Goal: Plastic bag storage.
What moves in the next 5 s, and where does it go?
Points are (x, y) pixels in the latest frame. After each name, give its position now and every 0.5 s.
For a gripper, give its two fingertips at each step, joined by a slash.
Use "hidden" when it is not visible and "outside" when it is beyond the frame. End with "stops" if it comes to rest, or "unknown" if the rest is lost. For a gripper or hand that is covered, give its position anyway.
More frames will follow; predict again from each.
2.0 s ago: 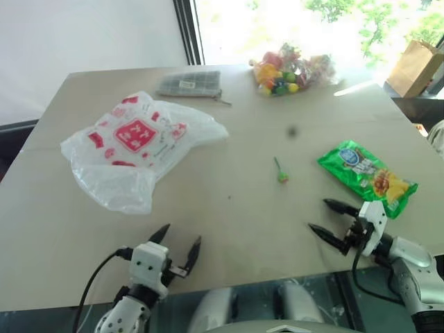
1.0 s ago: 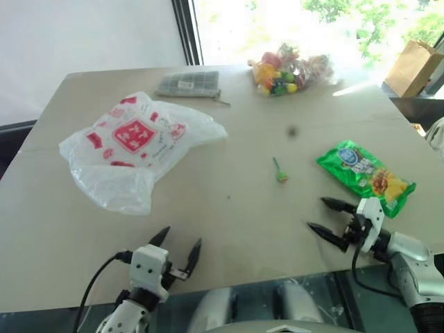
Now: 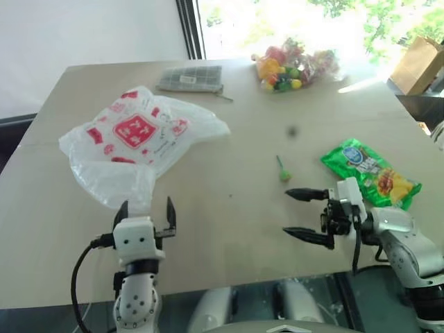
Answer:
white plastic bag with red print: (137, 143) (137, 143) (137, 144) (137, 144) (138, 144) (138, 144) (139, 144) (142, 142) (160, 142) (189, 147) (190, 144)
green lollipop: (283, 171) (282, 171) (281, 171) (281, 171) (282, 171) (281, 171) (281, 171) (280, 167) (278, 163) (271, 165) (232, 183)
green snack bag: (371, 176) (370, 175) (368, 175) (368, 175) (370, 175) (369, 175) (370, 175) (370, 175) (366, 173) (359, 168) (364, 171)
left gripper: (127, 200)/(169, 196) (130, 197)/(162, 194) (142, 198)/(144, 198) (124, 203)/(163, 198) (135, 201)/(160, 198) (147, 198)/(156, 197) (161, 191)/(164, 190) (167, 181)/(170, 180) (201, 168)/(205, 169) (243, 181)/(247, 183) (217, 182)/(221, 183)
right gripper: (284, 191)/(282, 228) (289, 187)/(282, 221) (294, 175)/(284, 203) (292, 170)/(280, 198) (294, 170)/(282, 198) (296, 163)/(282, 189) (283, 169)/(266, 188) (280, 166)/(273, 172) (278, 163)/(272, 169) (271, 165)/(266, 172) (232, 181)/(228, 191)

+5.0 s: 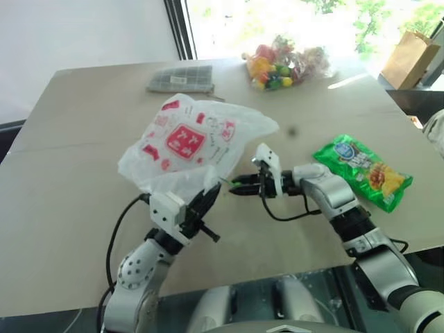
white plastic bag with red print: (190, 144) (185, 143) (182, 146) (201, 136) (213, 134) (221, 134) (227, 135) (227, 137) (223, 137) stops
green lollipop: (232, 183) (246, 181) hidden hidden (238, 140) (243, 148) (249, 150) (249, 152) (246, 152) stops
green snack bag: (364, 171) (361, 170) (359, 169) (357, 167) (358, 168) (364, 171) (369, 170) (368, 163) (361, 154) (332, 132) (271, 173)
left gripper: (217, 182)/(221, 183) (210, 178)/(213, 178) (215, 188)/(219, 189) (211, 186)/(214, 186) (203, 174)/(206, 175) (210, 176)/(212, 177) (213, 179)/(216, 179) (216, 179)/(218, 179) (215, 178)/(218, 179) (206, 174)/(209, 174) (212, 173)/(214, 174)
right gripper: (232, 181)/(228, 191) (248, 179)/(247, 189) (187, 156)/(187, 164) (226, 113)/(221, 120) (246, 125)/(233, 141) (284, 151)/(277, 178) (365, 153)/(344, 173) (383, 158)/(372, 169) (368, 153)/(365, 157) (345, 126)/(344, 131) (282, 161)/(281, 166)

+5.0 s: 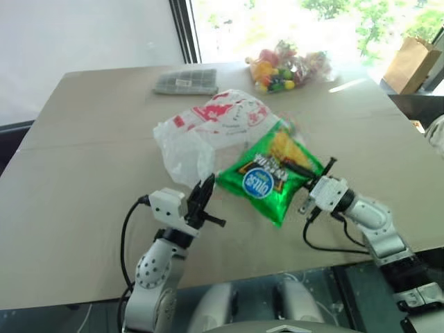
white plastic bag with red print: (221, 136) (221, 136) (220, 136) (212, 134) (203, 130) (208, 130) (207, 130) (208, 130) (216, 116) (198, 61) (203, 80)
green lollipop: (246, 151) (244, 151) hidden hidden hidden hidden hidden hidden (232, 136) hidden hidden
green snack bag: (271, 173) (251, 189) (250, 154) (229, 134) (195, 137) (205, 140) (207, 142) (207, 141) (202, 123) (199, 99) (219, 114)
left gripper: (212, 173)/(214, 174) (211, 172)/(214, 172) (214, 169)/(217, 170) (214, 170)/(216, 171) (211, 170)/(213, 171) (213, 172)/(215, 172) (214, 171)/(216, 172) (214, 171)/(216, 172) (184, 123)/(187, 123) (80, 0)/(84, 0) (117, 78)/(128, 80)
right gripper: (282, 161)/(281, 166) (260, 175)/(260, 180) (261, 145)/(260, 150) (241, 124)/(239, 128) (210, 124)/(204, 133) (273, 104)/(254, 127) (289, 126)/(269, 144) (283, 131)/(274, 137) (289, 99)/(287, 102) (316, 0)/(313, 0) (322, 56)/(318, 58)

